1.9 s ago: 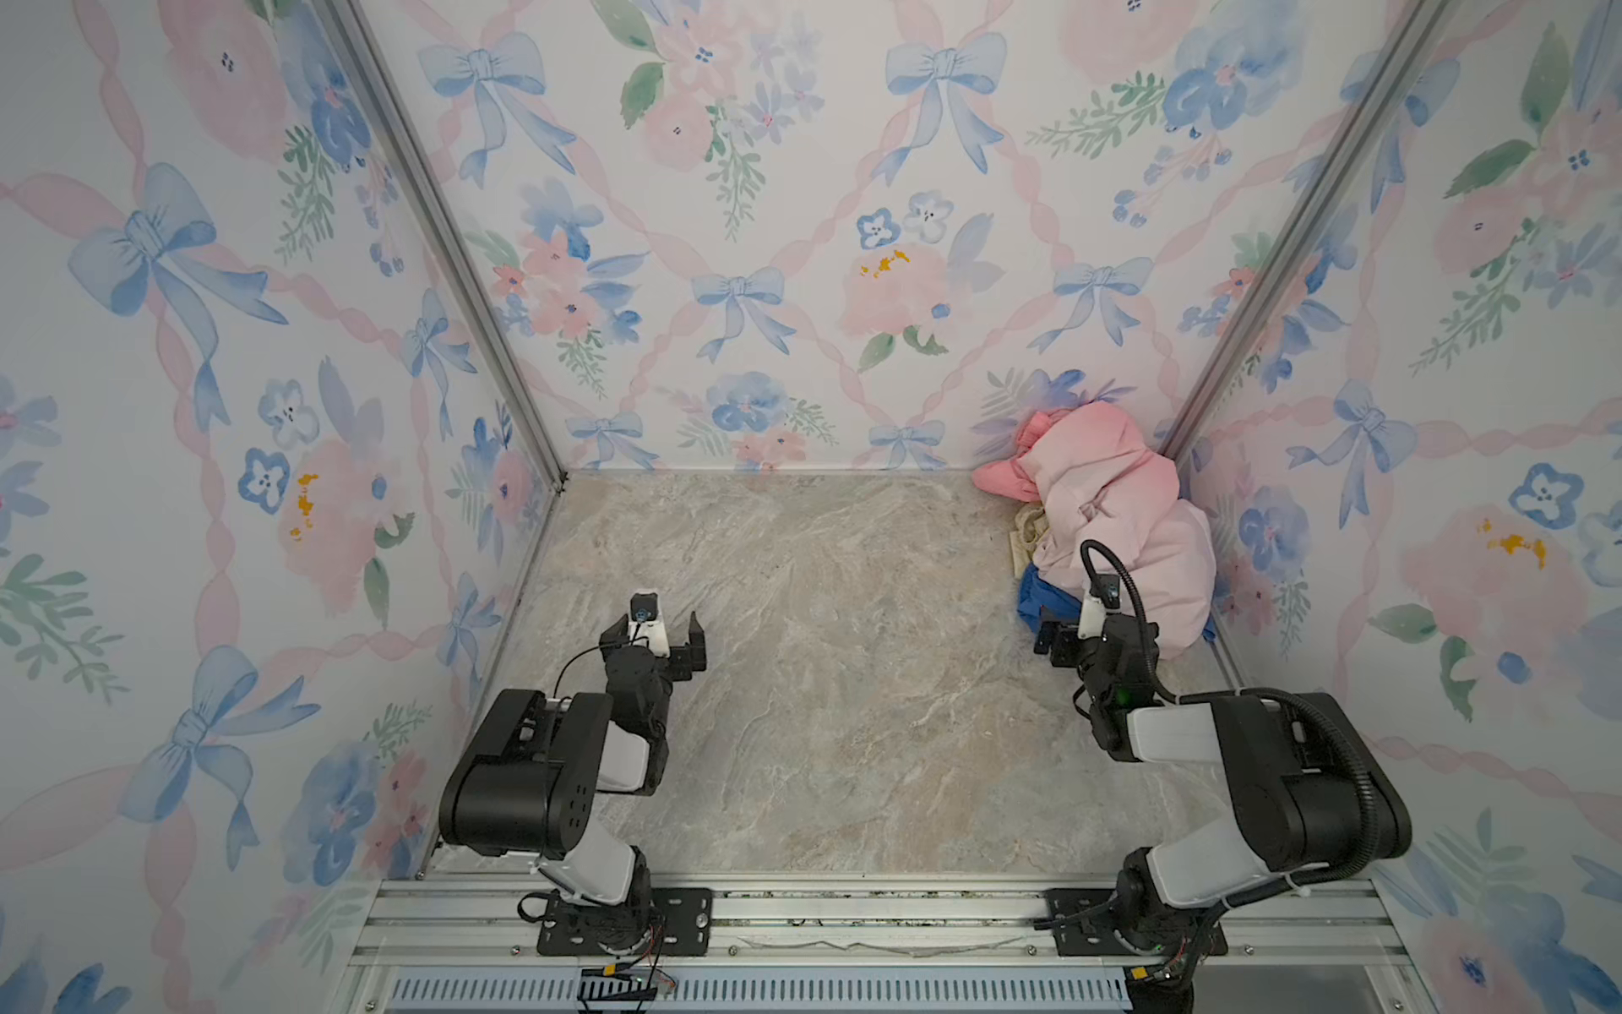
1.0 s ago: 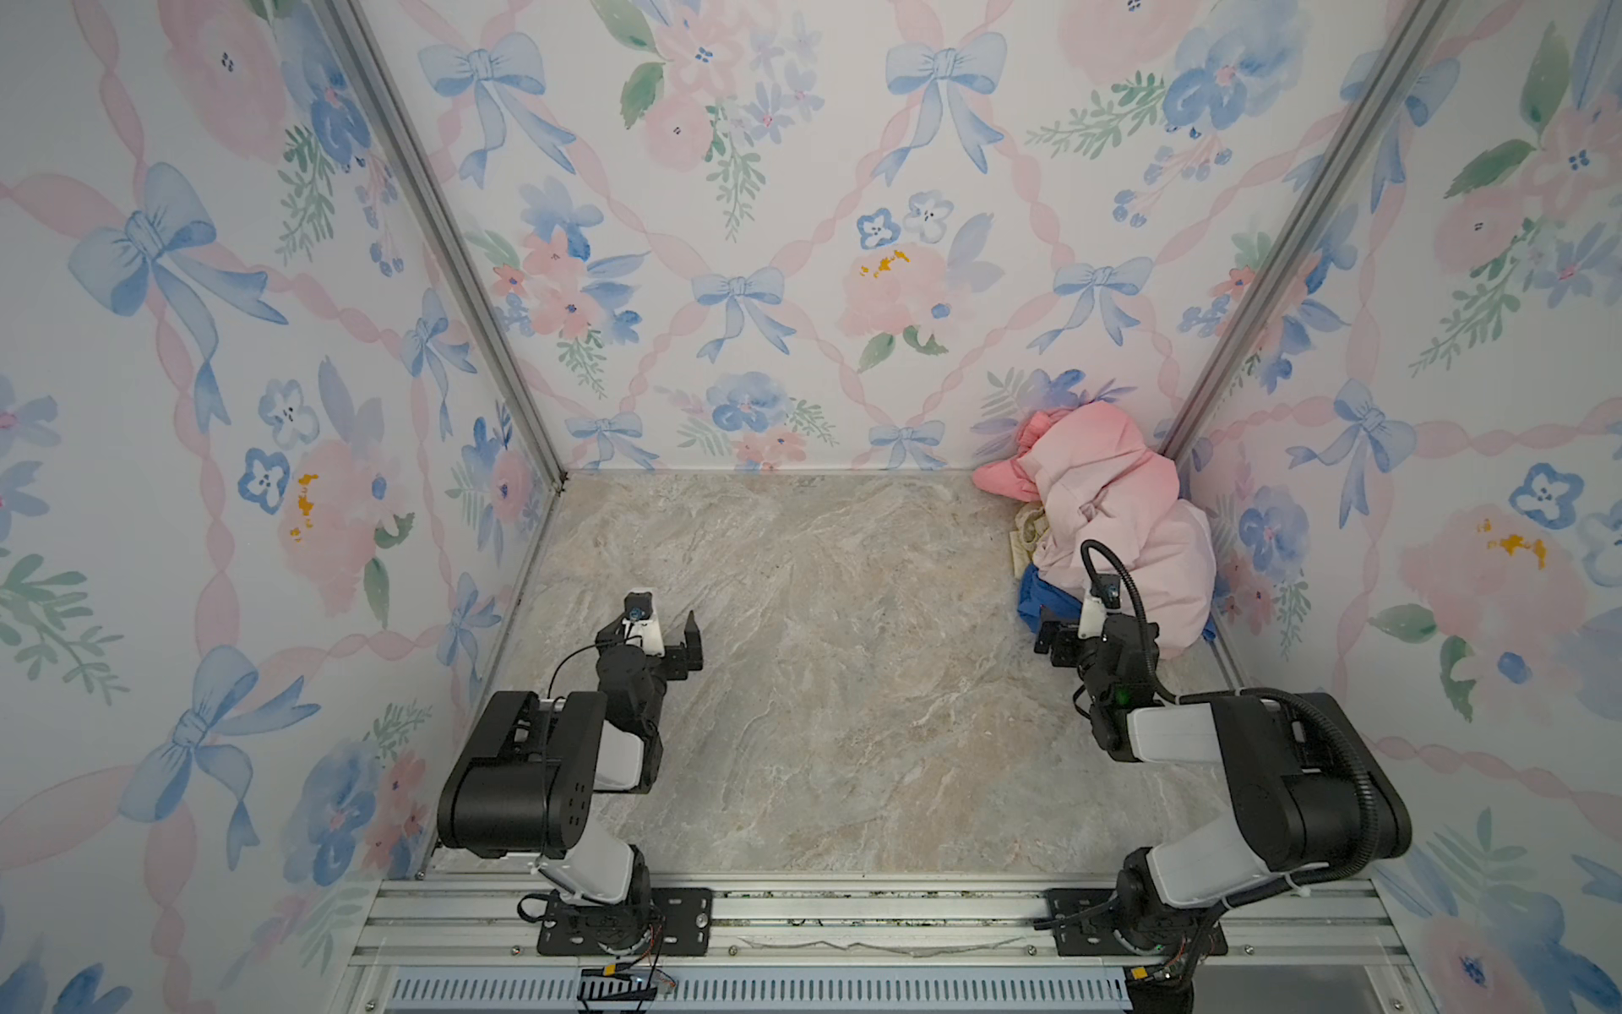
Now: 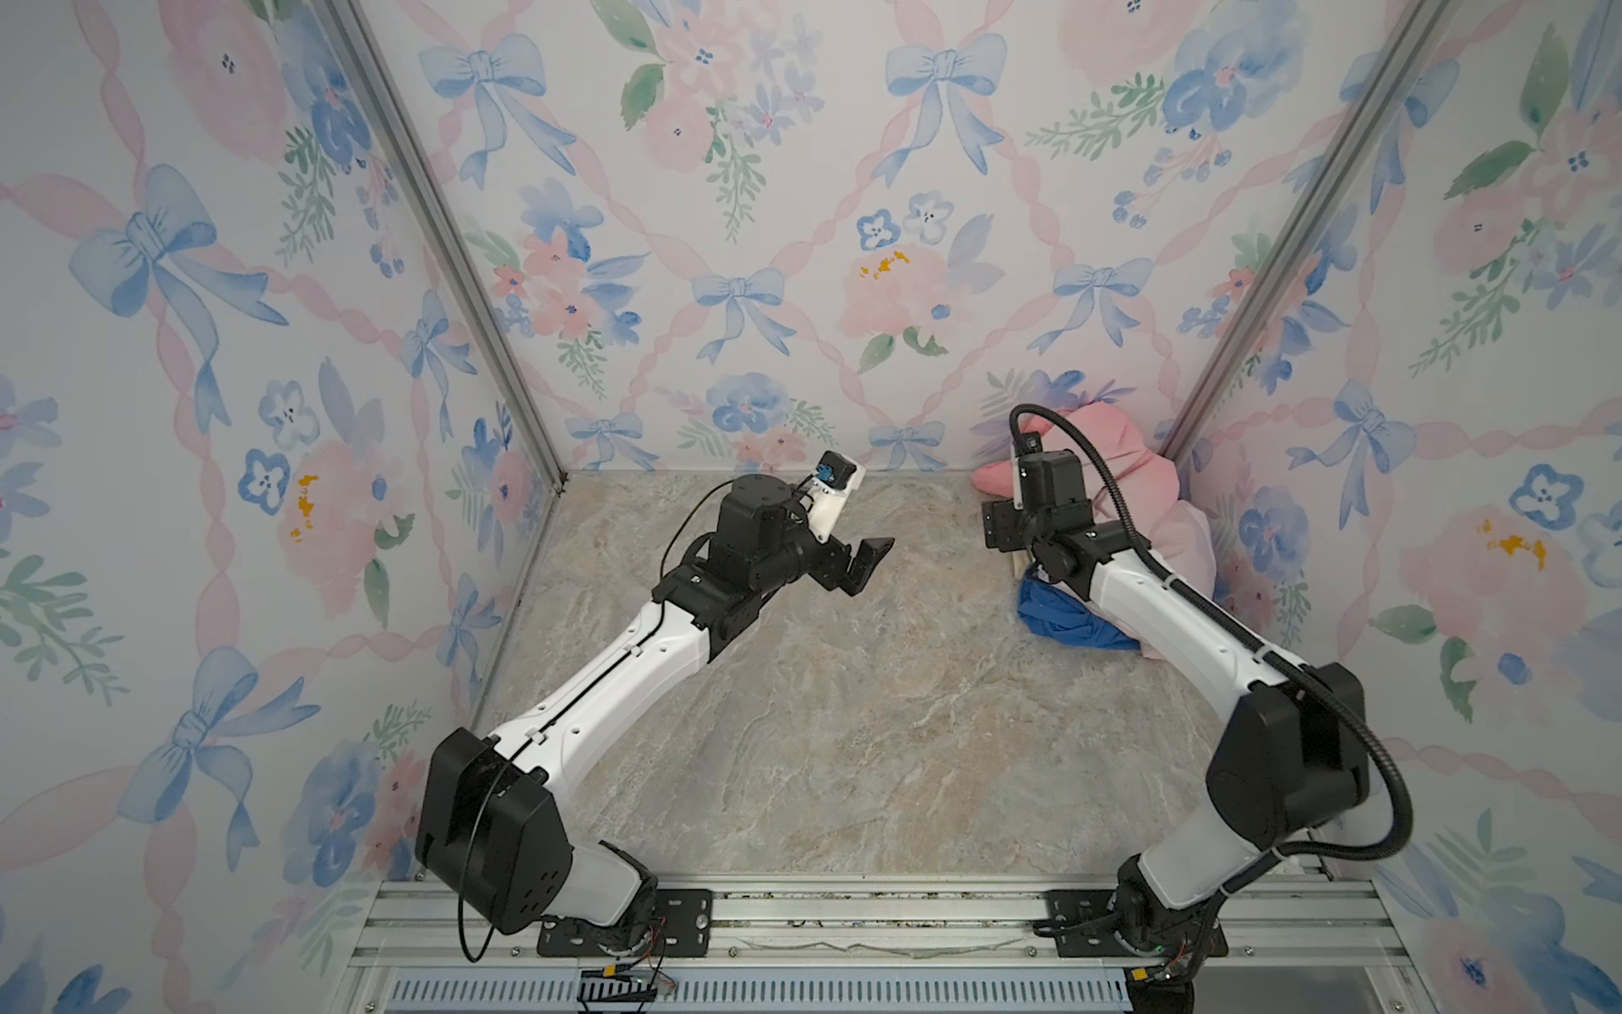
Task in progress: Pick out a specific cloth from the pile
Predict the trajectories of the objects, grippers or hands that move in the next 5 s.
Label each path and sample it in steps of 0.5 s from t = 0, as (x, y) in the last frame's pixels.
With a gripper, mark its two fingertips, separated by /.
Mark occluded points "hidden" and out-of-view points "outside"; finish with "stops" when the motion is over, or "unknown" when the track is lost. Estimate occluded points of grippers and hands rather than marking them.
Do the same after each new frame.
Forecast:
beige cloth: (1044, 535) (1044, 535) (1044, 535) (1044, 535) (1040, 482) (964, 371) (884, 504) (850, 581) (859, 598) stops
light pink cloth: (1120, 522) (1120, 522) (1120, 522) (1120, 522) (1138, 544) (1125, 561) stops
left gripper: (849, 525)/(895, 540) (836, 552)/(880, 565) (834, 558)/(877, 570) (834, 558)/(877, 570) (829, 555)/(875, 568) (794, 535)/(844, 544) (762, 524)/(808, 531) (779, 525)/(816, 539) (859, 515)/(887, 530) (864, 601)/(890, 619) (849, 606)/(859, 613)
right gripper: (986, 507)/(1049, 507) (986, 537)/(1032, 532) (986, 545)/(1026, 537) (1002, 549)/(1020, 544) (1058, 385)/(1071, 383) (1049, 195)/(1064, 199) (943, 383)/(954, 390) (883, 555)/(911, 551) (877, 677)/(915, 657) (963, 695)/(1009, 684) (991, 692)/(1037, 679)

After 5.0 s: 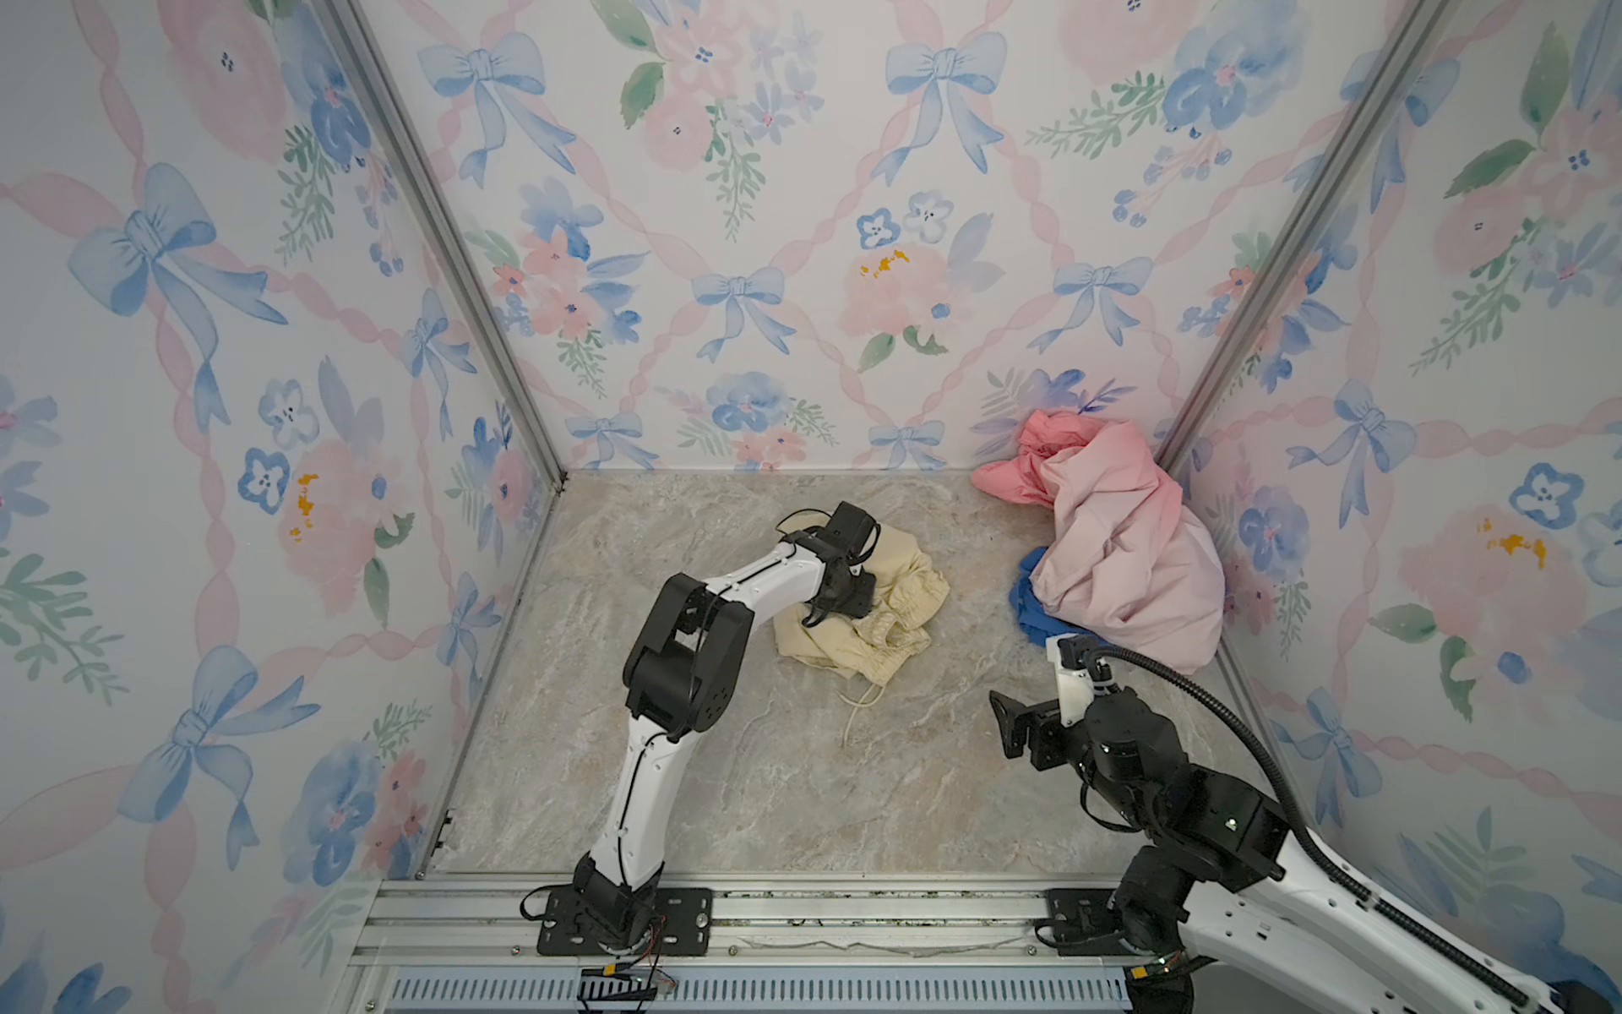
beige cloth: (862, 606) (757, 513) (670, 478) (654, 458) (711, 474) (632, 524) (628, 537) (650, 535) (653, 537) (666, 535) (677, 529)
left gripper: (849, 606)/(859, 613) (773, 494)/(783, 498) (716, 456)/(727, 459) (691, 452)/(701, 455) (711, 476)/(721, 478) (667, 519)/(677, 522) (685, 538)/(695, 542) (708, 538)/(721, 543) (685, 507)/(690, 536) (677, 522)/(686, 551) (669, 523)/(679, 549)
right gripper: (991, 692)/(1037, 679) (976, 652)/(1021, 647) (969, 639)/(1014, 636) (968, 639)/(1014, 636) (964, 641)/(1010, 636) (947, 645)/(993, 638) stops

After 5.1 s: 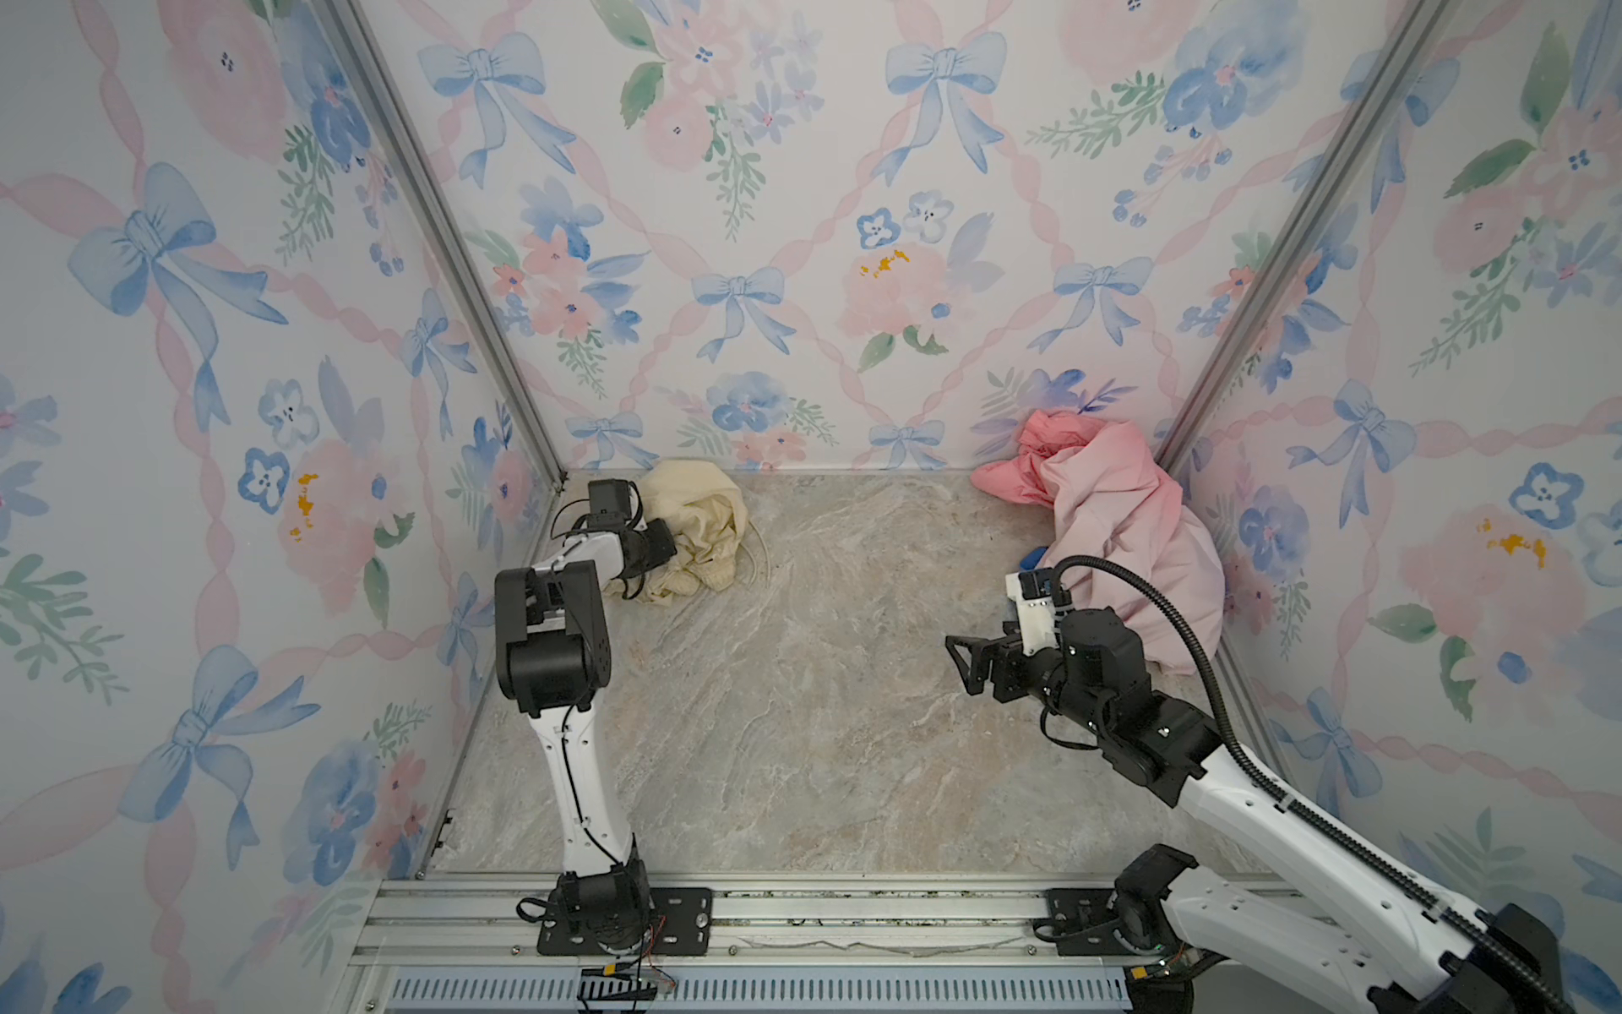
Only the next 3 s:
left gripper: (666, 522)/(677, 548) (672, 512)/(682, 537) (672, 508)/(685, 537) (656, 515)/(690, 533) (606, 577)/(684, 563) (581, 651)/(652, 625) (608, 624)/(682, 613)
right gripper: (945, 639)/(991, 631) (956, 644)/(1001, 636) (953, 643)/(999, 636) (999, 633)/(1048, 634) (1073, 629)/(1129, 638) (1046, 648)/(1109, 646) (1039, 616)/(1102, 616)

